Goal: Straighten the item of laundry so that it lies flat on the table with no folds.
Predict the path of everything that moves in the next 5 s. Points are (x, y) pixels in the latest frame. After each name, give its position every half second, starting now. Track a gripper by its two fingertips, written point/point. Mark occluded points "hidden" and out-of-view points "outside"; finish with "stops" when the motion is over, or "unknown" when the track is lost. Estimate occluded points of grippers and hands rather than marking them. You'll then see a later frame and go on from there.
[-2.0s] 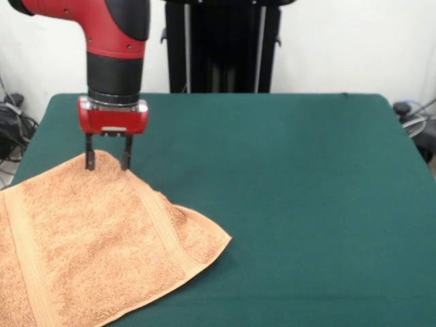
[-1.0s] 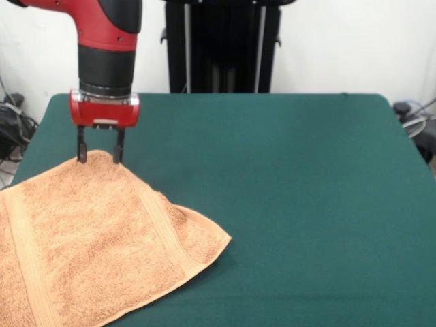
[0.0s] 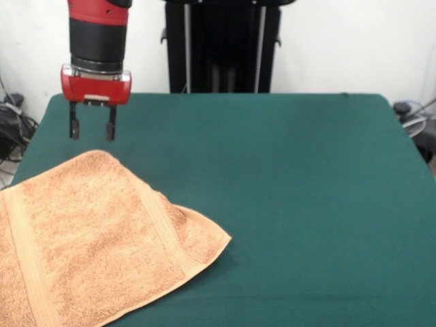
gripper: (109, 138)/(83, 137) (127, 143)/(102, 143) (142, 147)/(118, 147) (146, 153)/(122, 154) (146, 157)/(123, 159) (148, 159)/(125, 161) (142, 158)/(119, 160) (124, 155)/(101, 155) (119, 155)/(102, 155) (116, 158)/(116, 158) (116, 159)/(116, 159)

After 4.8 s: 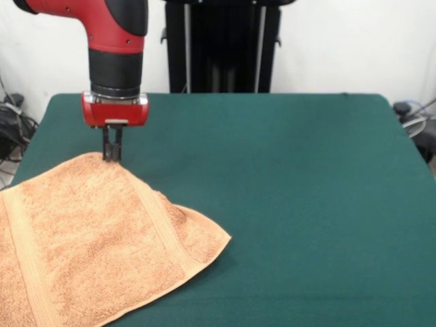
orange towel: (90, 243) (90, 243) (90, 243) (90, 243) (90, 243) (90, 243) (90, 243) (90, 243) (98, 238) (153, 226) (197, 215)
gripper: (116, 158)/(116, 158) (118, 165)/(118, 165) (128, 180)/(128, 180) (128, 180)/(128, 180) (137, 178)/(114, 180) (133, 178)/(110, 179) (120, 178)/(120, 178) (120, 178)/(120, 178) (125, 159)/(125, 159) (191, 133)/(191, 133) (247, 121)/(247, 121)

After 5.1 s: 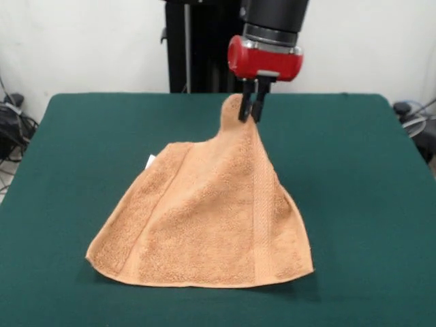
gripper: (250, 119)/(250, 119) (250, 120)/(227, 118) (239, 128)/(216, 125) (239, 133)/(216, 130) (257, 139)/(232, 134) (262, 158)/(237, 153) (253, 178)/(229, 174) (256, 194)/(234, 188) (253, 201)/(231, 195) (235, 203)/(212, 195) (232, 197)/(207, 188)

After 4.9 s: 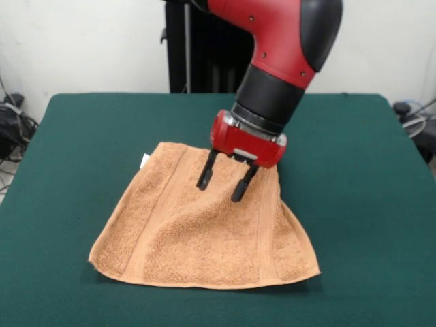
gripper: (230, 199)/(206, 190) (239, 188)/(213, 179) (253, 177)/(226, 169) (266, 185)/(239, 178) (281, 201)/(255, 194) (287, 211)/(262, 204) (281, 211)/(256, 204) (278, 201)/(251, 193) (279, 186)/(252, 178) (273, 185)/(245, 178) (303, 189)/(279, 183)

